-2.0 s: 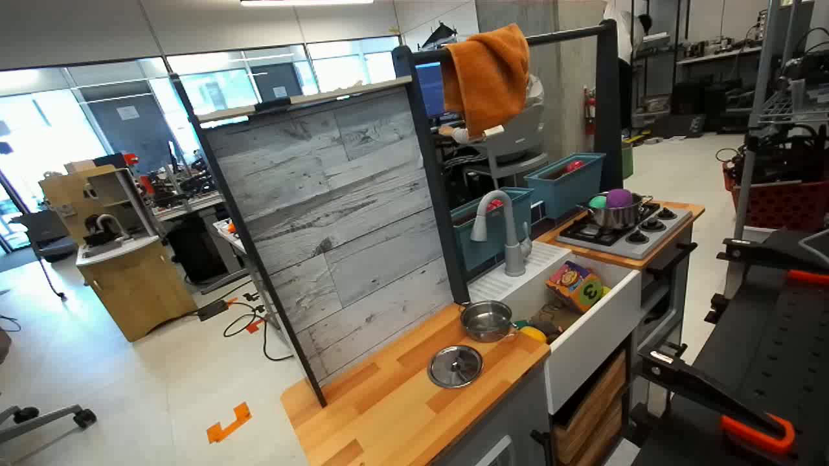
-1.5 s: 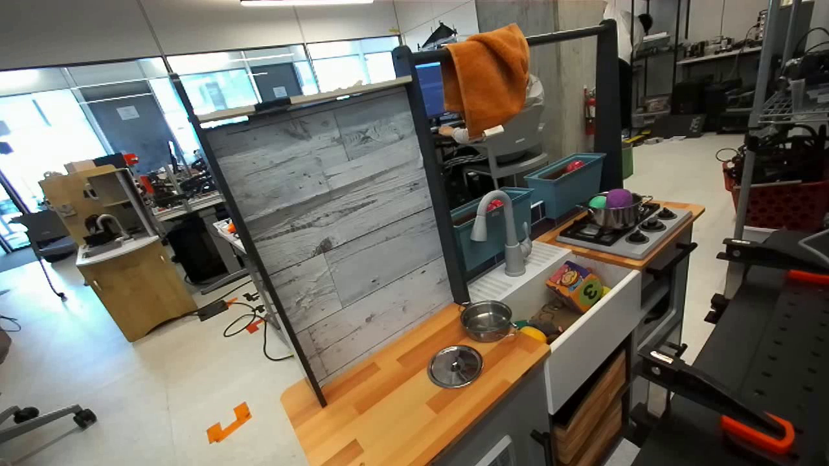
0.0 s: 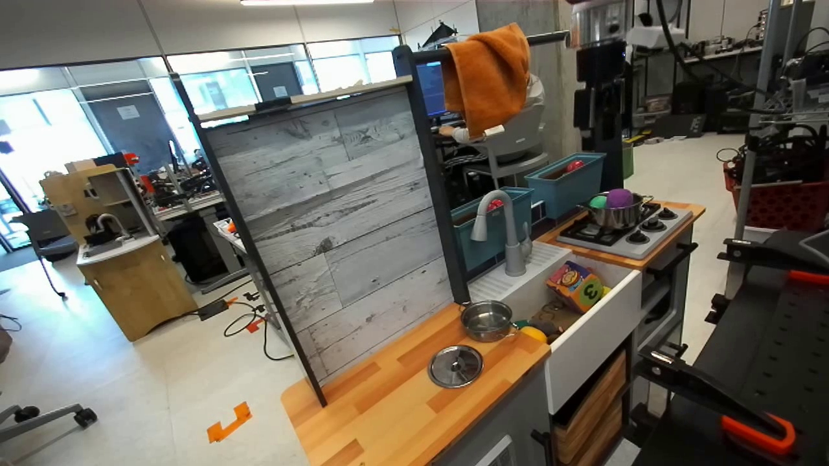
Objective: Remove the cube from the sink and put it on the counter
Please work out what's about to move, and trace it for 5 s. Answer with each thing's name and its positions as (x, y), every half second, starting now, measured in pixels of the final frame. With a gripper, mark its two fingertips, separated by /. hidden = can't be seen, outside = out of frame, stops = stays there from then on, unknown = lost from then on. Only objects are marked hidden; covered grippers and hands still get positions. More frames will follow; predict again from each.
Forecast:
colorful soft cube: (575, 286) (575, 286) (575, 286) (575, 286) (575, 286) (568, 289) (557, 299) (554, 302) (554, 302) (554, 302) (559, 294)
gripper: (608, 139)/(590, 149) (612, 186)/(591, 201) (592, 217)/(569, 234) (592, 236)/(567, 254) (609, 241)/(584, 260) (618, 253)/(593, 273) (592, 264)/(569, 285) (597, 267)/(574, 288) (567, 269)/(543, 286) (566, 279)/(540, 296) (573, 278)/(549, 294)

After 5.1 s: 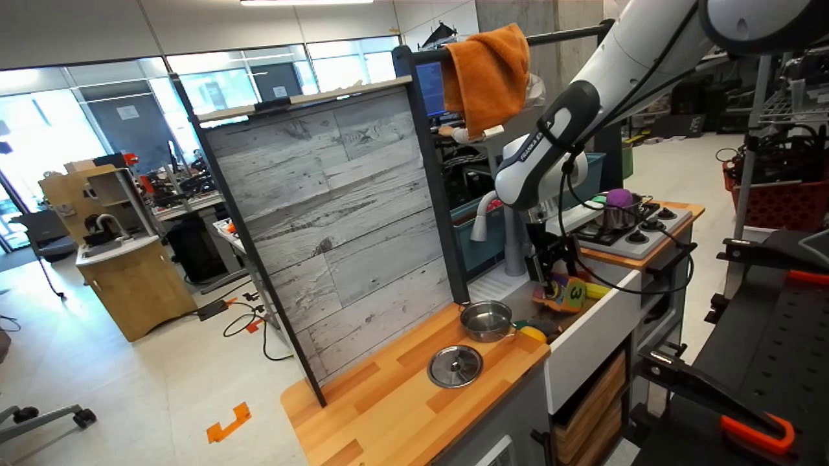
colorful soft cube: (560, 293) (564, 282) (568, 272) (576, 258) (593, 246) (592, 246) (549, 244) (506, 245) (463, 257) (425, 272) (409, 300)
gripper: (574, 278)/(551, 293) (572, 279)/(561, 288) (577, 269)/(571, 276) (577, 252)/(572, 258) (601, 234)/(597, 240) (608, 248)/(607, 256) (582, 273)/(584, 283) (499, 224)/(501, 234) (447, 215)/(447, 224) (430, 263)/(430, 273) (414, 288)/(414, 298)

